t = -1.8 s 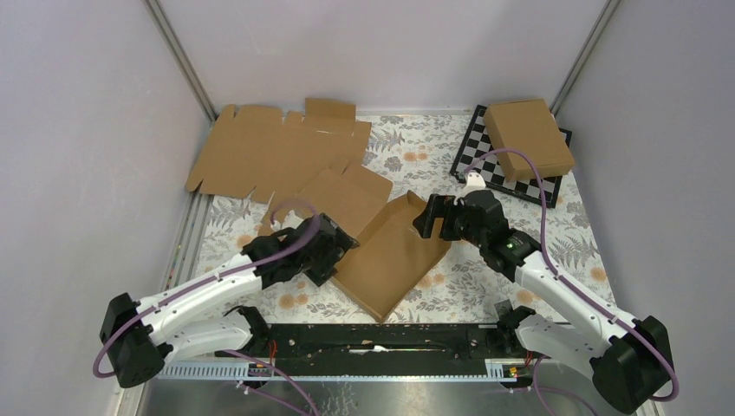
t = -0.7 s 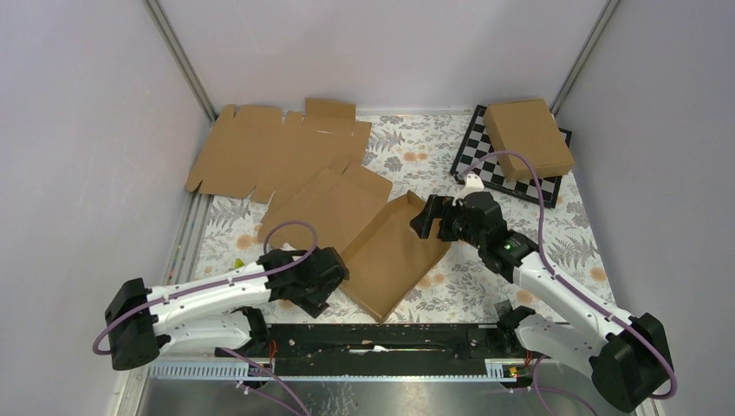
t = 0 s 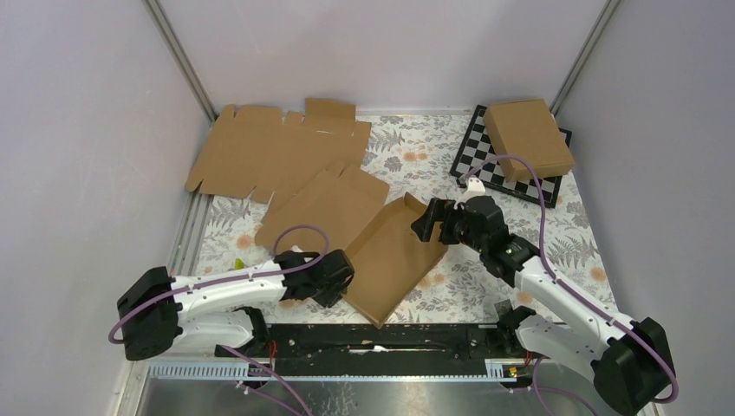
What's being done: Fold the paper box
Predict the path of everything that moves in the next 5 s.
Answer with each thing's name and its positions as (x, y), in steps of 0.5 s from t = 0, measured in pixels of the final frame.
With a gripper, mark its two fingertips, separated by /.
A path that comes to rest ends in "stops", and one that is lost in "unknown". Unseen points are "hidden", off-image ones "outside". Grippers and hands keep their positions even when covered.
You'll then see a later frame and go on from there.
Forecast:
brown cardboard box: (357, 237) (373, 221) (403, 215) (397, 224) (396, 225) (390, 223) (387, 220) (385, 218) (382, 215) (377, 211) (374, 208)
robot's left gripper: (340, 296)/(343, 291) (349, 271)/(350, 270) (342, 231)/(343, 232) (337, 229)/(338, 229) (328, 223)/(343, 226) (330, 234)/(331, 234) (330, 234)/(330, 234) (330, 233)/(330, 233) (323, 235)/(324, 235) (318, 228)/(318, 228) (316, 226)/(317, 226)
robot's right gripper: (413, 225)/(439, 224) (414, 224)/(440, 223) (436, 218)/(465, 218) (438, 246)/(466, 252) (454, 252)/(456, 253) (455, 245)/(455, 245) (438, 236)/(438, 236) (418, 234)/(432, 237) (464, 219)/(484, 227) (469, 224)/(486, 237) (454, 223)/(469, 237)

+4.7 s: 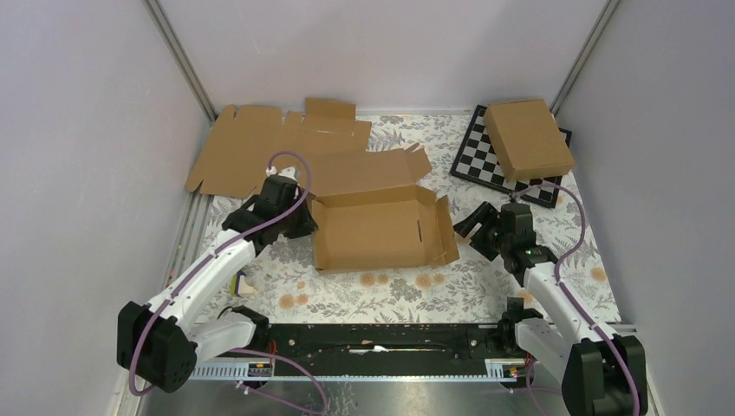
robot's left gripper: (316, 227)/(317, 227) (317, 225)/(317, 225) (319, 225)/(319, 225) (316, 229)/(317, 229) (314, 227)/(315, 227) (317, 234)/(318, 234) (327, 236)/(327, 236) stops
robot's right gripper: (454, 227)/(470, 241) (457, 220)/(470, 234) (442, 217)/(448, 226) (443, 215)/(453, 229) (456, 229)/(456, 229) (452, 221)/(452, 221) (431, 228)/(435, 228) (416, 235)/(429, 237) (412, 237)/(424, 239) (404, 243)/(416, 244) (412, 246)/(425, 246)

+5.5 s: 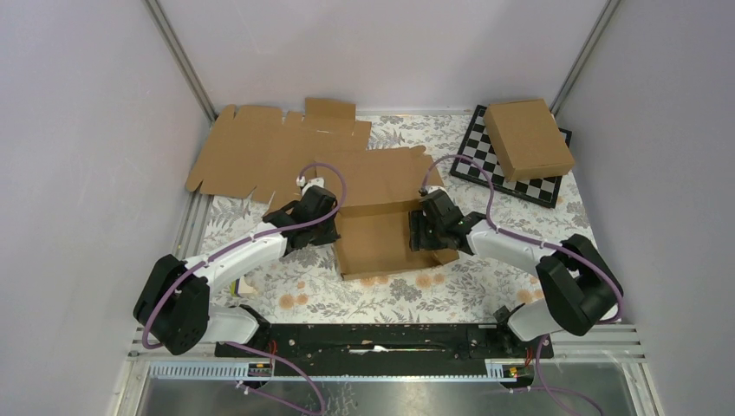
brown cardboard box: (382, 211) (379, 213) (376, 216) (376, 216) (376, 216) (376, 216) (374, 217) (374, 217) (370, 200) (363, 188) (362, 195)
robot's left gripper: (335, 235)/(335, 235) (330, 238)/(331, 238) (326, 239)/(327, 239) (314, 246)/(334, 242) (306, 246)/(337, 240) (310, 253)/(336, 250) (320, 252)/(324, 252) (322, 250)/(322, 250) (308, 225)/(309, 224) (304, 218)/(305, 218) (308, 225)/(309, 225)
robot's right gripper: (411, 244)/(430, 242) (422, 221)/(453, 219) (438, 235)/(466, 240) (440, 233)/(468, 241) (443, 229)/(470, 236) (445, 229)/(473, 235) (445, 226)/(472, 232) (443, 236)/(470, 242) (468, 222)/(498, 235) (433, 221)/(454, 231) (425, 215)/(440, 218)

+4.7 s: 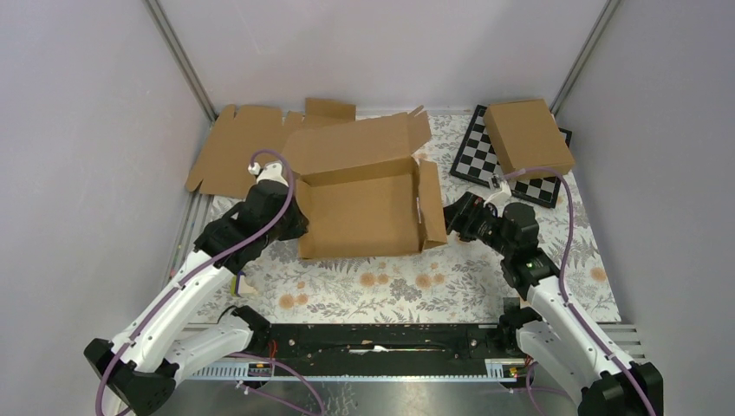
brown cardboard box: (362, 188) (363, 202) (365, 205) (366, 206) (368, 208) (369, 212) (372, 214) (374, 215) (377, 214) (381, 215) (384, 216)
robot's left gripper: (306, 221)/(307, 221) (310, 229)/(310, 229) (312, 229)/(313, 229) (315, 231)/(315, 231) (315, 232)/(316, 232) (318, 235)/(319, 235) (322, 240)/(323, 240) (324, 243)/(324, 243) (330, 248)/(331, 248) (336, 246)/(337, 246) (340, 251)/(341, 251)
robot's right gripper: (426, 214)/(442, 218) (424, 216)/(439, 219) (417, 221)/(428, 223) (415, 223)/(426, 225) (414, 223)/(423, 225) (408, 230)/(420, 232) (410, 240)/(430, 242) (414, 244)/(432, 244) (415, 245)/(435, 245) (435, 245)/(439, 244) (436, 244)/(450, 243)

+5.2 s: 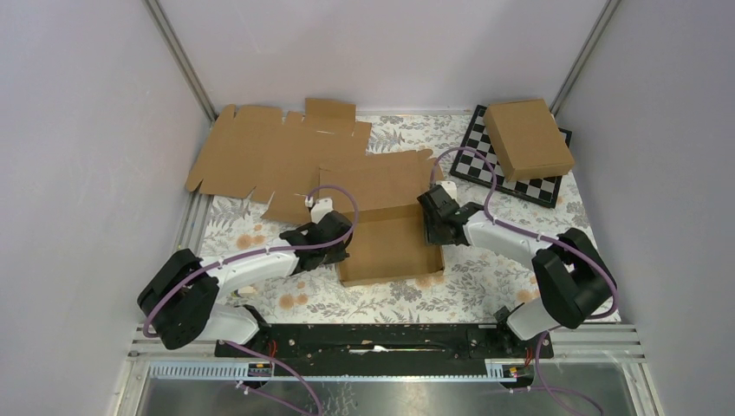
brown cardboard box: (385, 216) (386, 217) (387, 216) (386, 216) (385, 216) (387, 216) (387, 216) (387, 216) (387, 216) (388, 213) (391, 200)
robot's left gripper: (341, 251)/(341, 251) (339, 252)/(344, 251) (326, 243)/(348, 241) (331, 242)/(347, 240) (339, 245)/(340, 245) (327, 241)/(350, 242) (312, 204)/(341, 196) (308, 186)/(332, 175) (323, 182)/(340, 174) (338, 174)/(338, 174) (344, 154)/(344, 154)
robot's right gripper: (432, 239)/(447, 238) (437, 240)/(438, 240) (432, 236)/(445, 235) (429, 235)/(446, 234) (433, 237)/(444, 236) (421, 237)/(449, 234) (429, 186)/(459, 193) (437, 157)/(465, 165) (427, 170)/(448, 178) (432, 164)/(432, 164) (433, 152)/(433, 152)

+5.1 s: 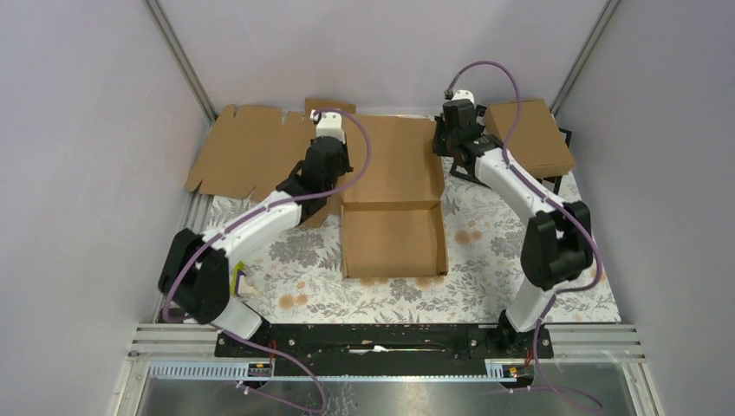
brown cardboard box: (392, 197) (390, 191) (394, 195) (403, 206) (405, 219) (405, 231) (406, 229) (407, 226) (408, 225) (408, 226) (401, 233)
robot's left gripper: (343, 148)/(343, 148) (340, 154)/(340, 154) (346, 167)/(346, 167) (351, 176)/(351, 176) (355, 185)/(355, 185) (357, 189)/(357, 189) (352, 188)/(360, 192) (335, 175)/(363, 182) (339, 173)/(362, 184) (366, 171)/(366, 171) (359, 178)/(359, 178)
robot's right gripper: (437, 144)/(437, 144) (439, 147)/(439, 147) (441, 157)/(442, 157) (422, 159)/(454, 158) (420, 144)/(453, 131) (392, 165)/(411, 144) (398, 171)/(398, 171) (398, 167)/(398, 167) (399, 167)/(399, 167) (401, 166)/(401, 166) (386, 182)/(395, 165)

